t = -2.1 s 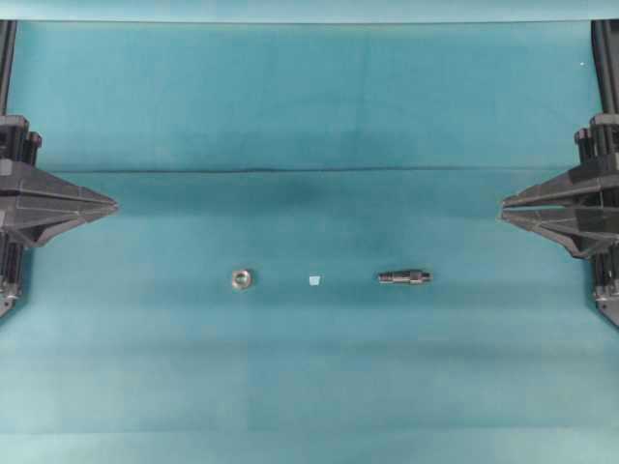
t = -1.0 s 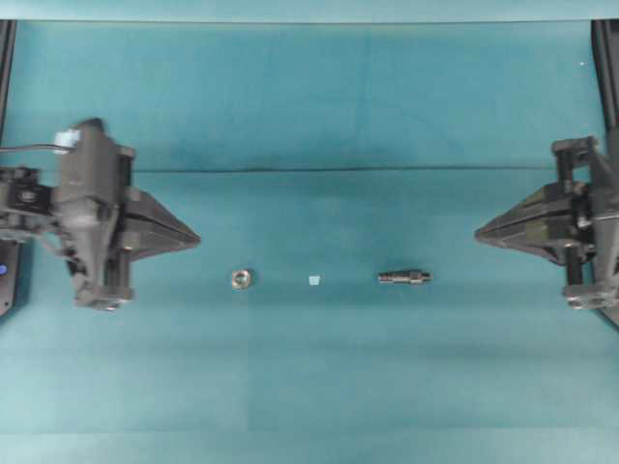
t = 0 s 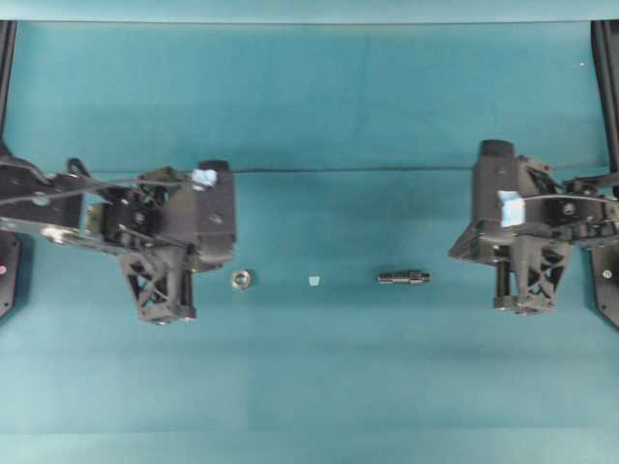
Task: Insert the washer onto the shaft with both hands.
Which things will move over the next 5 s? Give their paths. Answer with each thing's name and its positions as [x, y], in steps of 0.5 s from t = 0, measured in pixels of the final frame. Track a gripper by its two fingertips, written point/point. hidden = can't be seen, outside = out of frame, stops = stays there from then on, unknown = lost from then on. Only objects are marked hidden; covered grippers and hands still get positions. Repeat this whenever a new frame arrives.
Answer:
robot's left gripper: [225, 264]/[225, 265] [231, 270]/[231, 271] [232, 270]/[232, 274] [233, 244]/[233, 306] [240, 248]/[241, 308] [248, 253]/[249, 311] [250, 255]/[251, 312] [251, 255]/[252, 312] [250, 255]/[251, 312] [249, 256]/[249, 312] [249, 263]/[250, 304]
robot's right gripper: [457, 253]/[457, 253] [448, 254]/[448, 254] [431, 263]/[430, 252] [428, 291]/[427, 225] [419, 294]/[417, 230] [418, 305]/[415, 243] [418, 308]/[415, 248] [420, 310]/[417, 250] [421, 310]/[417, 250] [421, 310]/[418, 250] [420, 298]/[418, 259]

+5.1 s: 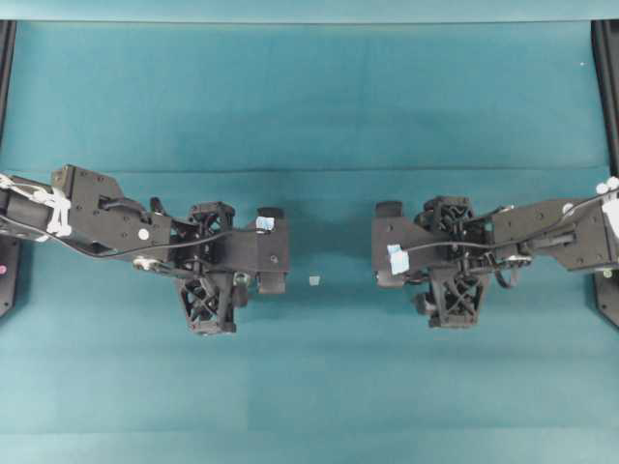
metal washer: [242, 279] [242, 279] [242, 279] [242, 279] [242, 279] [245, 278] [264, 273] [281, 266] [295, 265] [301, 266] [304, 268]
dark metal shaft: [404, 277] [404, 276] [404, 276] [404, 276] [404, 276] [401, 275] [383, 274] [359, 273] [353, 277] [351, 280] [346, 279]
robot's left gripper: [249, 269]/[249, 299] [249, 273]/[249, 294] [249, 273]/[249, 294] [249, 273]/[249, 294] [249, 273]/[249, 294] [255, 271]/[255, 292] [270, 262]/[270, 285] [289, 255]/[289, 279] [302, 250]/[302, 274] [308, 254]/[308, 278] [310, 256]/[310, 280]
robot's right gripper: [420, 292]/[418, 260] [419, 275]/[419, 270] [420, 275]/[419, 270] [420, 275]/[419, 270] [420, 275]/[419, 270] [415, 274]/[415, 269] [396, 277]/[396, 272] [370, 277]/[370, 271] [367, 282]/[368, 277] [361, 285]/[362, 279] [361, 286]/[362, 280]

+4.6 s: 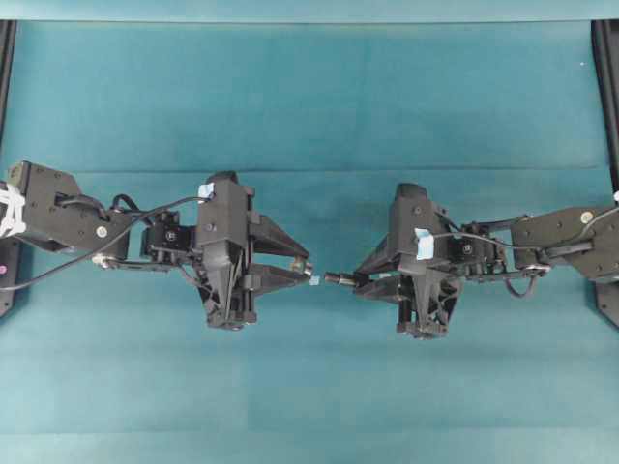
metal washer: [302, 267] [305, 268] [308, 269] [309, 271] [316, 274] [322, 276] [329, 276] [337, 276] stops
dark metal shaft: [350, 280] [345, 279] [340, 278] [338, 277] stops
robot's left gripper: [308, 255]/[308, 279] [312, 256]/[312, 280] [314, 257]/[315, 280] [315, 259]/[316, 282] [324, 262]/[324, 286] [330, 264]/[331, 287] [335, 266]/[336, 289] [339, 267]/[340, 290] [344, 268]/[345, 291] [343, 263]/[345, 298] [338, 247]/[341, 305]
robot's right gripper: [362, 285]/[362, 280] [360, 285]/[360, 280] [353, 284]/[354, 278] [352, 283]/[352, 278] [351, 284]/[351, 278] [349, 282]/[349, 277] [349, 282]/[349, 277] [349, 281]/[349, 275] stops

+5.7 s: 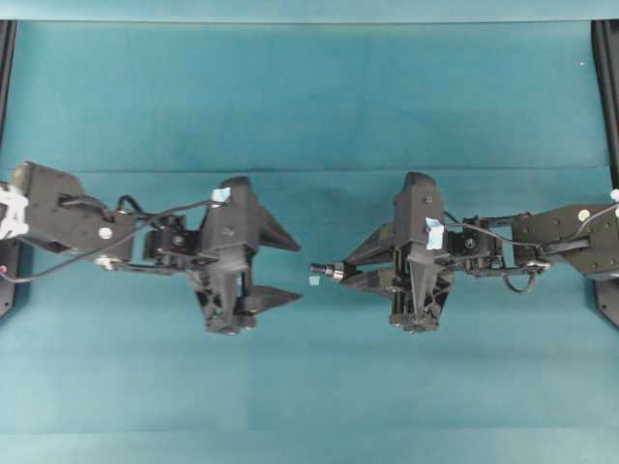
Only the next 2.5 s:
robot's left gripper: [299, 245]/[302, 303] [281, 243]/[283, 301] stops

